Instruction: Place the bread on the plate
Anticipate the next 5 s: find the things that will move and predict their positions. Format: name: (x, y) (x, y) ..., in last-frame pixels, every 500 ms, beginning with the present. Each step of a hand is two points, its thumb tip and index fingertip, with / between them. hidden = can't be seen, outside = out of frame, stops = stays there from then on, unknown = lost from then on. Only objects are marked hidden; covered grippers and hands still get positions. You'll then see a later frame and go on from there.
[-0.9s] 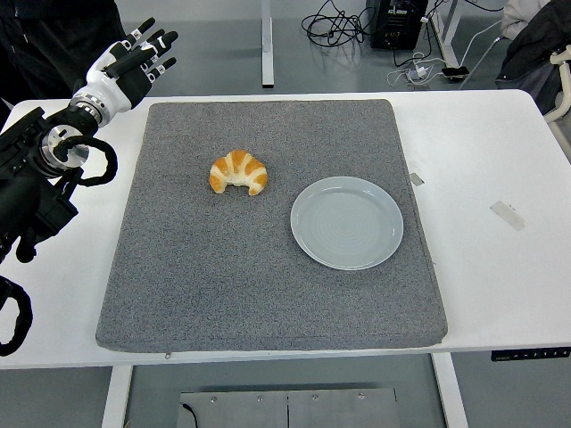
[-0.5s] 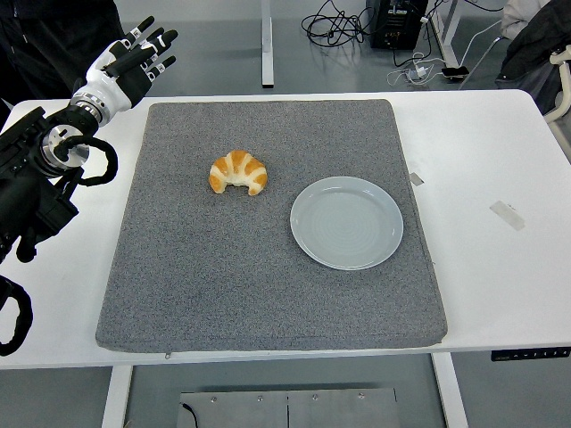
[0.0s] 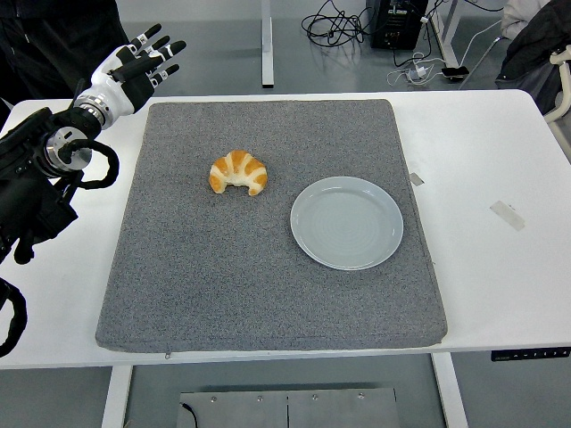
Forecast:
croissant: (238, 171) (238, 171) (238, 171) (238, 171) (238, 171) (239, 171) (242, 170) (249, 125) (270, 94) (295, 93) (326, 162)
left robot hand: (183, 45)/(159, 27) (215, 103)/(199, 57) (247, 141)/(253, 82) (247, 177)/(268, 118) (242, 184)/(264, 125) (239, 189)/(260, 133) (242, 184)/(257, 153) (248, 140)/(266, 109) (270, 110)/(290, 78) (293, 109)/(317, 76) (321, 175)/(351, 147)

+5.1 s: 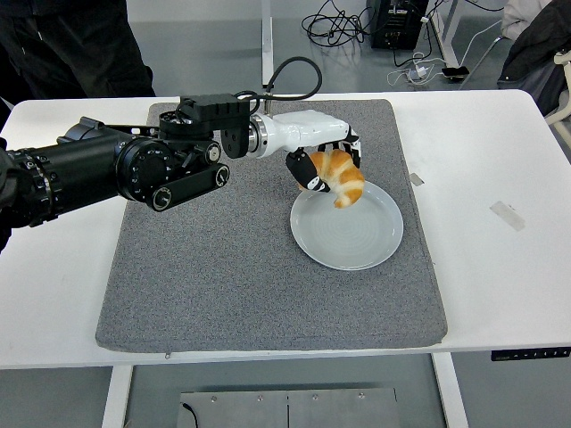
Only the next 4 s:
croissant: (333, 177) (329, 204) (324, 230) (323, 229) (332, 218) (326, 222) stops
left robot hand: (327, 189)/(359, 162) (324, 216)/(354, 192) (318, 241)/(349, 219) (318, 239)/(348, 218) (324, 233)/(368, 199) (369, 216)/(429, 154) (318, 61)/(311, 41) (251, 10)/(219, 0) (207, 21)/(176, 4)

